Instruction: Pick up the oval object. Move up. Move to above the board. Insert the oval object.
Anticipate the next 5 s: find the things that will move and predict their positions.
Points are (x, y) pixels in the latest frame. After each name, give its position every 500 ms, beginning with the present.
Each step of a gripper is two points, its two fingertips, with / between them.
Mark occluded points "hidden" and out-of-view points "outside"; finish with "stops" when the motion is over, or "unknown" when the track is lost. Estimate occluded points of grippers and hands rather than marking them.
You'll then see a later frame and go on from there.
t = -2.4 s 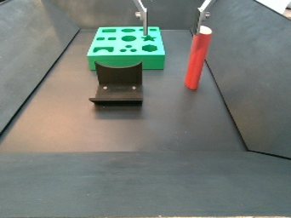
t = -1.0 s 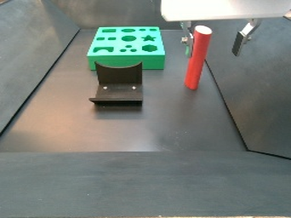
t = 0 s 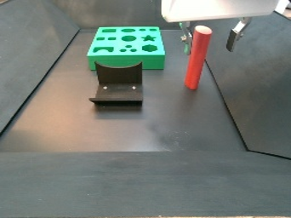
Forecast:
red oval peg: (198, 57) (198, 57) (198, 57) (198, 57) (204, 58) (206, 57) (208, 51) (209, 38) (209, 25) (208, 15) (197, 6)
gripper: (189, 53)/(226, 50) (191, 55)/(224, 52) (188, 48)/(220, 46) (187, 52)/(218, 49) (197, 52)/(210, 52) (198, 52)/(212, 51) (200, 46)/(214, 44) (203, 30)/(218, 29) (202, 4)/(219, 4) outside outside

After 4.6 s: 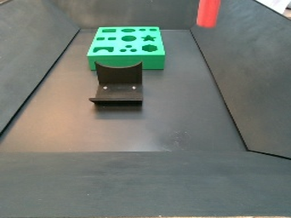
red oval peg: (209, 13) (195, 4) hidden hidden hidden hidden hidden hidden (149, 2) (146, 4) (141, 8)

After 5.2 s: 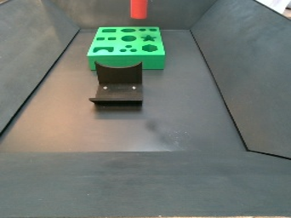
red oval peg: (139, 9) (140, 10) (139, 10) (135, 11) (130, 12) (125, 13) (123, 14) (126, 15) (128, 15) (127, 16) (126, 18)
gripper: outside outside outside outside outside outside outside/(121, 1) outside/(125, 2) outside/(125, 3) (124, 1)/(123, 6) (124, 8)/(124, 12)

